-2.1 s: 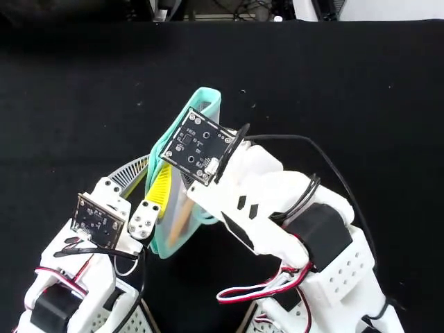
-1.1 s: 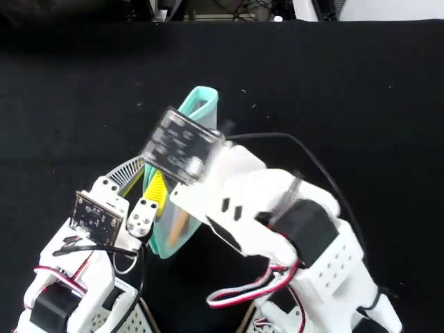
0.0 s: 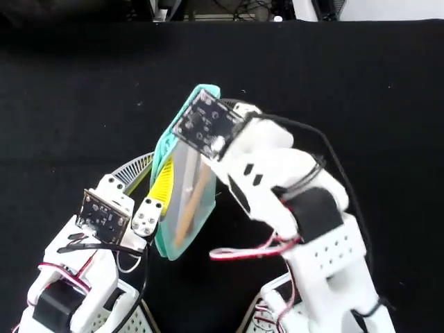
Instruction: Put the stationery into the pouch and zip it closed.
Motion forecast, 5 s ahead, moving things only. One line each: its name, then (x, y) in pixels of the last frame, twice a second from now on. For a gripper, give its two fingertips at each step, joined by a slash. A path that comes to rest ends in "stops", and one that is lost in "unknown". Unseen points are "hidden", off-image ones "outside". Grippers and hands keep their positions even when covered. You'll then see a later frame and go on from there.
right gripper: (187, 128)/(198, 107) (191, 123)/(201, 107) (187, 143)/(205, 112) (174, 154)/(197, 118) (170, 152)/(181, 137) (188, 138)/(196, 128) (197, 123)/(204, 113) (197, 112)/(205, 103) (215, 96)/(225, 87) (235, 87)/(246, 79) (225, 116)/(246, 101)

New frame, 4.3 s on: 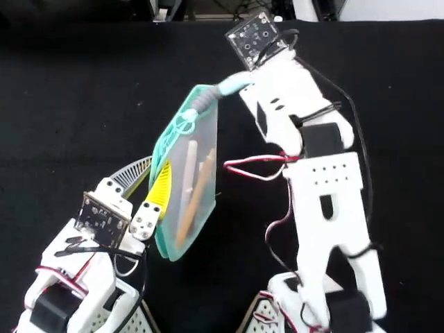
teal mesh zipper pouch: (186, 173) (186, 173) (183, 174) (190, 176) (190, 176) (195, 174) (199, 174) (201, 174) (201, 174) (204, 175) (207, 174)
left gripper: (160, 155)/(169, 160) (160, 155)/(169, 161) (156, 160)/(164, 168) (168, 170)/(173, 182) (168, 166)/(173, 180) (175, 165)/(181, 178) (182, 164)/(188, 177) (185, 166)/(191, 178) (185, 167)/(192, 179) (189, 167)/(194, 180) (193, 168)/(197, 182)
right gripper: (242, 80)/(253, 73) (225, 98)/(237, 89) (226, 143)/(259, 119) (205, 171)/(240, 137) (188, 185)/(223, 148) (192, 178)/(228, 142) (195, 173)/(228, 140) (196, 174)/(213, 155) (202, 171)/(217, 155) (218, 161)/(232, 146) (230, 155)/(243, 140)

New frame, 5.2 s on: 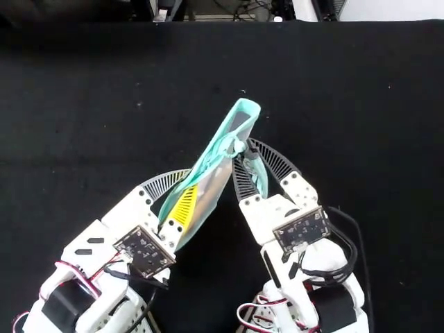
teal mesh zipper pouch: (208, 174) (210, 173) (207, 173) (224, 157) (212, 162) (215, 163) (217, 164) (221, 167) (220, 173) (215, 176) (216, 179)
left gripper: (194, 169)/(198, 182) (196, 170)/(199, 183) (194, 168)/(197, 180) (191, 171)/(211, 185) (185, 164)/(210, 182) (181, 149)/(208, 167) (178, 134)/(206, 151) (187, 139)/(209, 158) (189, 159)/(206, 181) (175, 175)/(195, 198) (175, 176)/(192, 200)
right gripper: (233, 154)/(246, 138) (239, 151)/(252, 135) (232, 141)/(246, 125) (253, 127)/(266, 121) (228, 139)/(239, 130) (220, 151)/(233, 142) (213, 162)/(227, 155) (208, 173)/(223, 165) (211, 186)/(225, 176) (214, 202)/(228, 189) (216, 207)/(229, 194)

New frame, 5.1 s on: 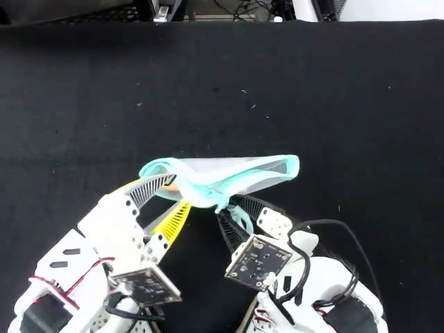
teal mesh zipper pouch: (216, 180) (219, 180) (216, 178) (211, 178) (199, 185) (187, 192) (187, 189) (186, 186) (186, 184) stops
left gripper: (176, 175)/(191, 199) (197, 151)/(200, 187) (185, 166)/(187, 188) (171, 182)/(175, 194) (148, 199)/(166, 219) (124, 217)/(157, 243) (131, 203)/(165, 228) (138, 189)/(172, 213) (145, 179)/(178, 201) (152, 182)/(175, 201) (159, 185)/(172, 201)
right gripper: (216, 208)/(230, 195) (216, 210)/(230, 196) (218, 203)/(229, 190) (215, 198)/(225, 185) (200, 197)/(209, 184) (185, 195)/(193, 182) (182, 193)/(190, 181) (180, 192)/(188, 179) stops

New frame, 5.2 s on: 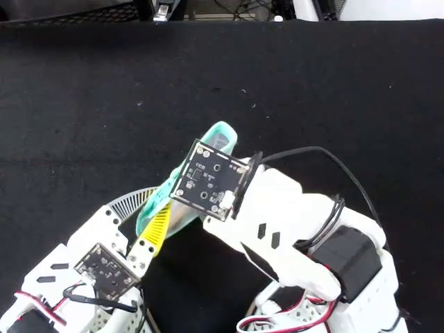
teal mesh zipper pouch: (189, 182) (187, 182) (186, 182) (185, 181) (185, 176) (181, 172) (180, 173) (178, 174) (178, 175) (181, 176) (186, 176)
left gripper: (162, 187)/(171, 201) (161, 188)/(169, 203) (159, 189)/(167, 204) (158, 188)/(166, 204) (158, 177)/(166, 192) (154, 163)/(165, 173) (153, 164)/(164, 173) (152, 165)/(163, 172) (151, 166)/(163, 172) (154, 167)/(166, 173) (163, 170)/(173, 178)
right gripper: (178, 191)/(186, 178) (176, 193)/(191, 171) (175, 196)/(197, 163) (172, 200)/(199, 157) (166, 206)/(189, 156) (166, 202)/(191, 159) (166, 188)/(188, 150) (167, 173)/(184, 141) (168, 165)/(181, 139) (174, 162)/(185, 138) (200, 142)/(213, 116)

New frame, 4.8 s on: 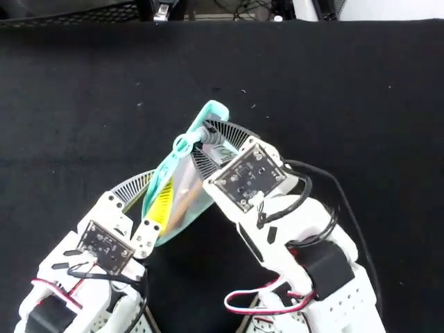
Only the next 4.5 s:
teal mesh zipper pouch: (185, 177) (187, 176) (194, 172) (196, 173) (197, 174) (183, 171) (131, 159) (74, 149) (106, 172) (99, 194)
left gripper: (162, 169)/(172, 177) (164, 171)/(173, 180) (166, 173)/(174, 182) (171, 175)/(178, 184) (171, 176)/(178, 185) (148, 171)/(157, 177) (95, 155)/(106, 158) (65, 141)/(76, 144) (132, 151)/(141, 158) (137, 169)/(146, 175)
right gripper: (191, 146)/(205, 121) (212, 135)/(226, 110) (262, 118)/(277, 96) (274, 119)/(290, 98) (283, 128)/(309, 106) (284, 147)/(321, 128) (277, 173)/(308, 159) (267, 192)/(283, 180) (268, 195)/(281, 185) (268, 195)/(281, 185)

